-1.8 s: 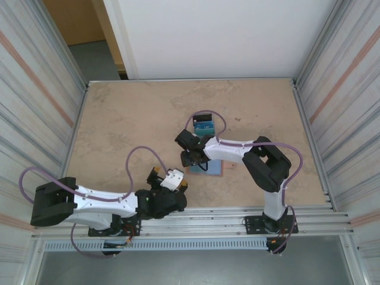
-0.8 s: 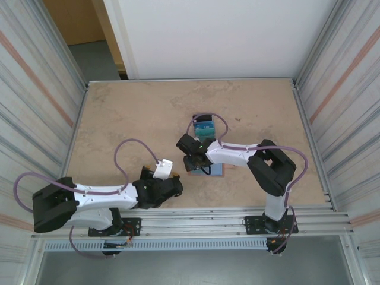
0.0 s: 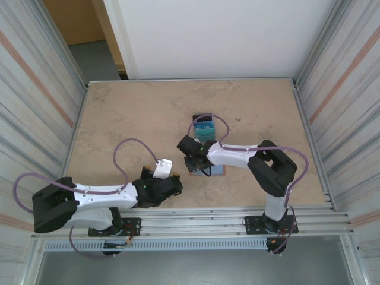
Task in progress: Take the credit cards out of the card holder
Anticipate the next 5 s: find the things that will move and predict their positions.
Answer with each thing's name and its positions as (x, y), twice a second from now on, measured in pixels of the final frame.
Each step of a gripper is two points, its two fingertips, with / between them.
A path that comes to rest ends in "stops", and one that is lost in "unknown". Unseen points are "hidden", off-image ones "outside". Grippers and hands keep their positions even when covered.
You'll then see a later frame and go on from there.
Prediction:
pink card holder with blue sleeves: (208, 164) (207, 165) (206, 166) (206, 166) (206, 166) (204, 167) (205, 168) (211, 167) (215, 165) (221, 164) (220, 163)
teal credit card: (199, 164) (198, 165) (197, 166) (197, 167) (197, 167) (195, 168) (196, 169) (202, 167) (206, 165) (212, 163) (211, 163)
robot's left gripper: (152, 168)/(173, 174) (153, 167)/(174, 172) (152, 167)/(173, 172) (151, 167)/(172, 172) (151, 167)/(172, 172) (153, 165)/(174, 171) (153, 161)/(175, 166) (153, 160)/(175, 164) (153, 159)/(175, 164) (154, 158)/(176, 162) (156, 157)/(177, 162)
robot's right gripper: (193, 166)/(198, 164) (191, 168)/(197, 167) (194, 166)/(199, 165) (191, 169)/(199, 167) (190, 173)/(201, 170) (193, 172)/(199, 171) (193, 173)/(198, 172) (200, 170)/(205, 168) (207, 165)/(214, 164) (219, 163)/(226, 163) (233, 164)/(240, 164)

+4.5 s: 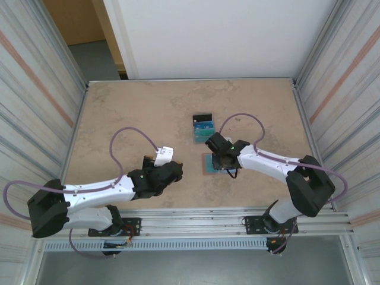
pink card holder with blue sleeves: (221, 164) (220, 163) (218, 163) (210, 162) stops
teal credit card: (212, 163) (211, 163) (210, 163) (201, 162) stops
robot's left gripper: (154, 158)/(176, 162) (155, 157)/(177, 162) (156, 155)/(178, 159) (159, 153)/(181, 156) (164, 152)/(185, 155) (170, 155)/(190, 158) (172, 157)/(192, 160) (172, 158)/(191, 162) (170, 159)/(189, 163) stops
robot's right gripper: (219, 163)/(226, 163) (233, 164)/(240, 165) (228, 162)/(234, 163) (219, 162)/(224, 163) (220, 156)/(226, 156) (202, 161)/(207, 161) (202, 162)/(208, 163) (201, 163)/(208, 164) (200, 162)/(204, 163) (201, 161)/(203, 162) (202, 160)/(202, 160)

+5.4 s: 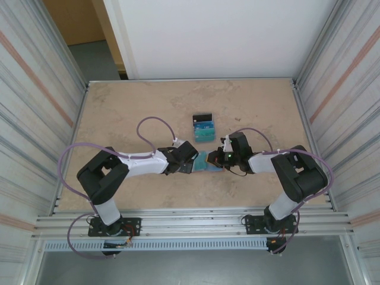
teal credit card: (201, 160) (204, 159) (206, 162) (206, 162) (208, 161) (211, 156) (205, 159) (201, 162) (199, 162) (193, 154) (191, 149)
robot's left gripper: (168, 159)/(187, 163) (168, 159)/(187, 163) (176, 150)/(196, 155) (182, 155)/(201, 162) (182, 155)/(200, 163) (179, 154)/(198, 162) (181, 138)/(197, 151) (190, 150)/(196, 163) (196, 163)/(196, 163) (187, 156)/(187, 156) (189, 151)/(189, 151)
robot's right gripper: (206, 160)/(206, 160) (210, 159)/(211, 159) (212, 161)/(212, 161) (211, 161)/(212, 161) (208, 161)/(208, 161) (217, 153)/(217, 153) (208, 159)/(208, 159) (202, 162)/(202, 161) (200, 164)/(203, 159) (200, 164)/(207, 155) (192, 162)/(196, 152)

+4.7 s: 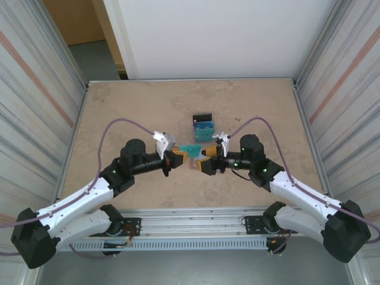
teal credit card: (191, 150) (192, 149) (194, 151) (198, 155) (201, 159) (198, 142) (196, 128) (200, 124) (205, 125) (206, 130) (206, 132)
robot's left gripper: (188, 154)/(188, 154) (189, 152)/(189, 152) (190, 153)/(190, 153) (183, 143)/(189, 155) (196, 150)/(198, 159) (198, 154)/(198, 154) (192, 128)/(192, 128) (198, 123)/(198, 123) (203, 125)/(203, 125) (207, 130)/(207, 130) (207, 130)/(207, 130)
robot's right gripper: (196, 163)/(202, 153) (191, 160)/(194, 151) (196, 156)/(196, 156) (202, 160)/(202, 159) (202, 164)/(202, 164) (201, 165)/(208, 155) (213, 148)/(231, 138) (220, 141)/(240, 138) (223, 138)/(243, 136) stops

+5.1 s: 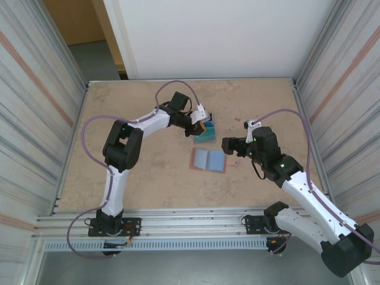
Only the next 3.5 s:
robot's left gripper: (206, 130)/(206, 131) (205, 128)/(205, 131) (181, 118)/(191, 136) (136, 130)/(155, 140) (116, 136)/(137, 139) (122, 135)/(142, 139) (118, 130)/(138, 132) (117, 132)/(136, 133)
robot's right gripper: (226, 140)/(246, 138) (226, 139)/(247, 138) (240, 134)/(263, 135) (255, 137)/(278, 140) (265, 139)/(286, 144) (260, 137)/(280, 141) (253, 136)/(273, 138) (254, 131)/(273, 133)

